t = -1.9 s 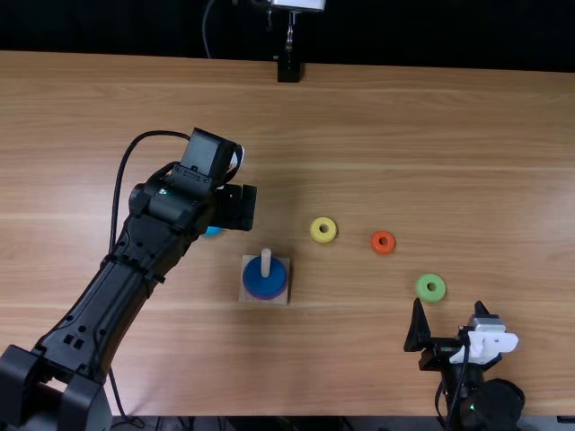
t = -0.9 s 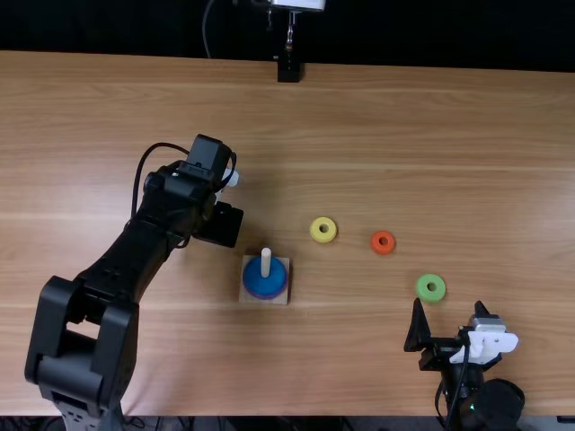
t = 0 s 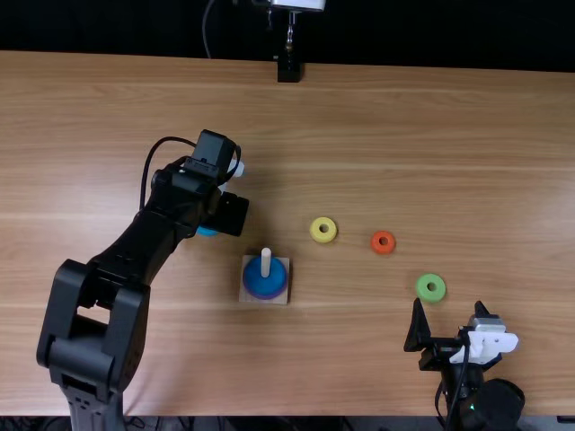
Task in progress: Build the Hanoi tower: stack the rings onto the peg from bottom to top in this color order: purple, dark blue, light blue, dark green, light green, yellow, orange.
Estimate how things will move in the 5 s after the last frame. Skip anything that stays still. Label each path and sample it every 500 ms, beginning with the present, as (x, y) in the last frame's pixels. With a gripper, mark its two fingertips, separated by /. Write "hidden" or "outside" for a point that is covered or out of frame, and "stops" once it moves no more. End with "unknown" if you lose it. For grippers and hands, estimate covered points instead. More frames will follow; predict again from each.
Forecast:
light blue ring: (208, 221) (208, 221) (208, 221) (206, 220) (198, 215) hidden hidden hidden hidden hidden (265, 259)
robot's left gripper: (183, 206)/(232, 217) (181, 208)/(230, 219) (181, 210)/(229, 220) (187, 212)/(220, 219) (175, 201)/(212, 209) (183, 195)/(224, 204) (221, 223)/(263, 236) (238, 233)/(279, 245) (243, 235)/(284, 248) (248, 238)/(289, 252) (247, 242)/(287, 256)

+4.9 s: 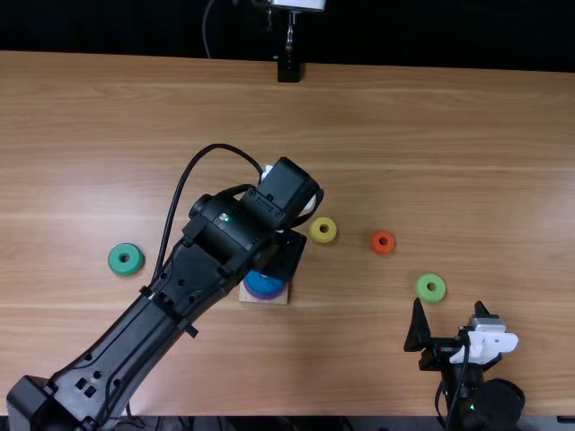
light blue ring: (266, 257) (263, 264) (263, 270) (263, 275) stops
robot's left gripper: (247, 241)/(287, 255) (246, 246)/(285, 259) (242, 257)/(293, 272) (233, 186)/(291, 195) (131, 174)/(192, 166) (89, 213)/(150, 215) (95, 245)/(152, 251) (100, 261)/(155, 267) (90, 256)/(144, 258) (93, 261)/(146, 263) (93, 253)/(146, 256)

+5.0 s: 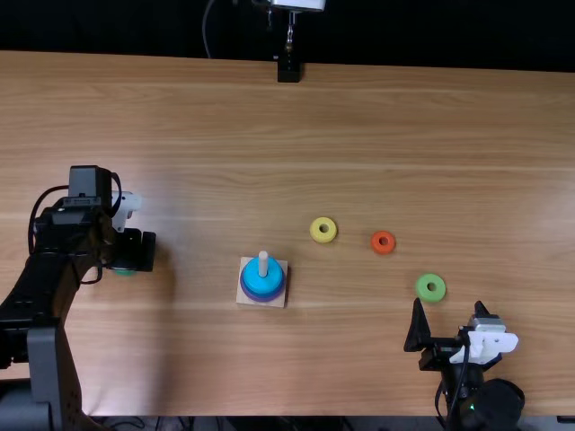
dark green ring: (126, 259) (126, 259) (126, 259) (144, 248) (163, 238) (185, 229) hidden hidden hidden hidden (263, 251)
robot's left gripper: (93, 253)/(146, 256) (95, 256)/(147, 259) (104, 257)/(138, 258) (106, 251)/(140, 253) (136, 229)/(171, 237) (176, 221)/(213, 231) (209, 228)/(249, 237) (224, 243)/(264, 253) (236, 247)/(276, 257) (246, 242)/(284, 252) (246, 244)/(284, 253)

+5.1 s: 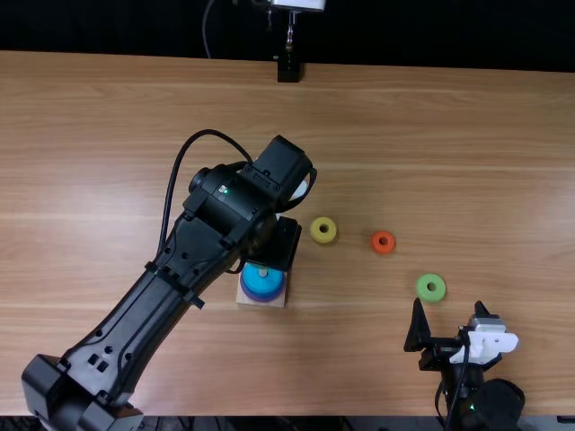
dark green ring: (262, 251) (262, 253) (261, 258) (261, 264) (262, 271) stops
robot's left gripper: (245, 245)/(284, 254) (244, 247)/(283, 256) (240, 252)/(283, 262) (229, 249)/(284, 257) (177, 169)/(237, 166) (98, 212)/(156, 201) (103, 291)/(157, 284) (99, 300)/(157, 303) (92, 293)/(152, 297) (94, 304)/(153, 306) (94, 304)/(153, 307)

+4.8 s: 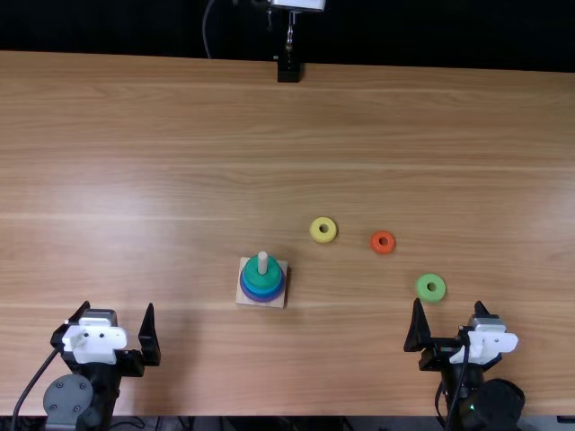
robot's right gripper: (417, 300)/(476, 301) (417, 300)/(475, 301) (417, 300)/(475, 301) (426, 292)/(486, 294) (461, 257)/(531, 261) (456, 223)/(523, 229) (423, 269)/(481, 277) (409, 279)/(463, 276) (414, 263)/(468, 262) (410, 263)/(462, 265) (407, 271)/(459, 272)

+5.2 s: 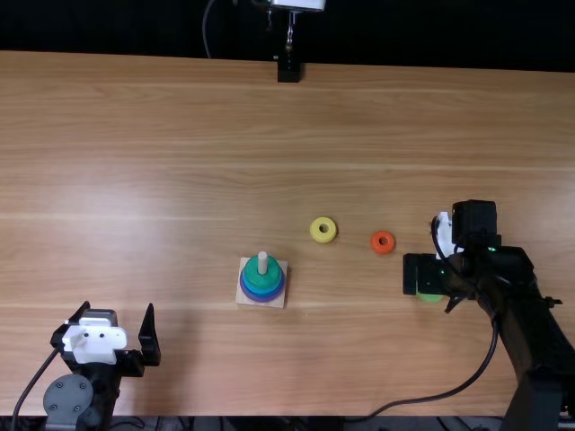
light green ring: (430, 287) (430, 287) (430, 287) (430, 287) (430, 287) hidden hidden hidden (298, 243) hidden hidden
robot's right gripper: (406, 275)/(457, 276) (404, 280)/(454, 281) (405, 280)/(453, 283) (410, 285)/(447, 287) (414, 285)/(443, 287) (393, 274)/(424, 270) (349, 243)/(381, 231) (306, 241)/(337, 222) (287, 252)/(317, 230) (267, 256)/(296, 233) (255, 258)/(283, 234)

